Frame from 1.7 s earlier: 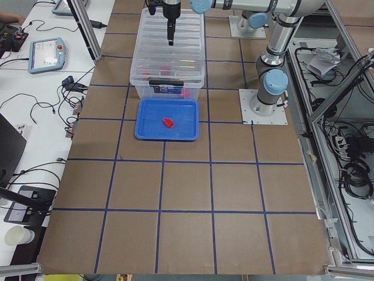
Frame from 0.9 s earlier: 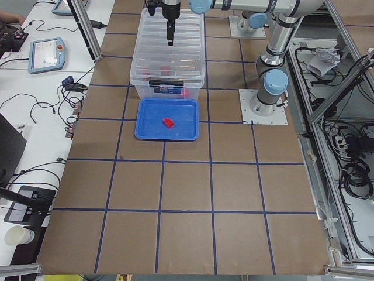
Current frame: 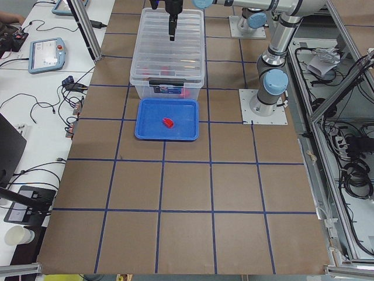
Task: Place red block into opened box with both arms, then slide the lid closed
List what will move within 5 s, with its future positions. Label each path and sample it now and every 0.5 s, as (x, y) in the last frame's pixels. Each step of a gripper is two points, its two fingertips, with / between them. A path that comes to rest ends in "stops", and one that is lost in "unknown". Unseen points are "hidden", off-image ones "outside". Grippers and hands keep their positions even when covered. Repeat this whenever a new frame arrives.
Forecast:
clear plastic lid: (169, 44) (170, 42) (170, 40) (170, 33) (171, 28) (171, 24) stops
robot's left gripper: (172, 41)/(174, 30) (172, 42)/(174, 30) (173, 42)/(174, 31) (172, 43)/(174, 32) (168, 43)/(169, 32) (167, 51)/(167, 39) (164, 78)/(166, 64) (161, 106)/(166, 92) (166, 126)/(170, 112) (169, 127)/(173, 114) (167, 129)/(172, 116)
robot's right gripper: (171, 9)/(171, 0) (171, 13)/(171, 4) (172, 10)/(172, 1) (173, 5)/outside outside outside outside outside outside stops

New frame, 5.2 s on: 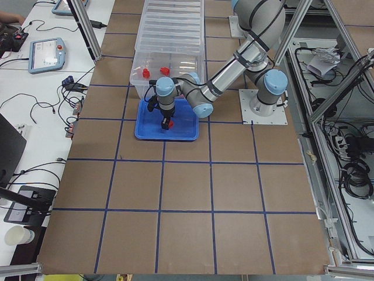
red block: (169, 124) (164, 105) (159, 87) (157, 75) (160, 73) (164, 71) (163, 74) (163, 76) (163, 78) hidden hidden
robot's left gripper: (168, 129)/(172, 119) (164, 124)/(166, 120) (152, 106)/(154, 101) (158, 76)/(158, 71) (165, 72)/(164, 67) (166, 76)/(166, 72) (165, 80)/(166, 76) (165, 82)/(165, 78) (165, 83)/(165, 78) (161, 81)/(161, 70) (158, 70)/(159, 58)

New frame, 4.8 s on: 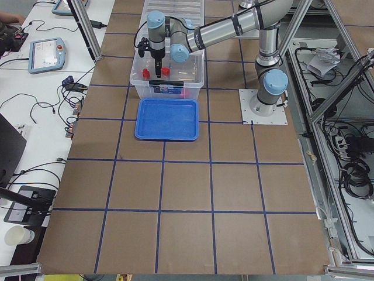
clear plastic lid: (171, 23) (171, 26) (171, 30) (170, 36) (170, 41) (169, 45) stops
robot's left gripper: (159, 76)/(159, 65) (160, 58)/(161, 47) (166, 42)/(167, 30) (169, 40)/(170, 28) (170, 42)/(171, 31) (170, 43)/(171, 31) (170, 43)/(171, 30) (170, 45)/(170, 33) stops
robot's right gripper: outside outside (179, 1)/outside (178, 5)/outside (176, 9)/(176, 1) (176, 11)/(176, 2) outside outside outside stops

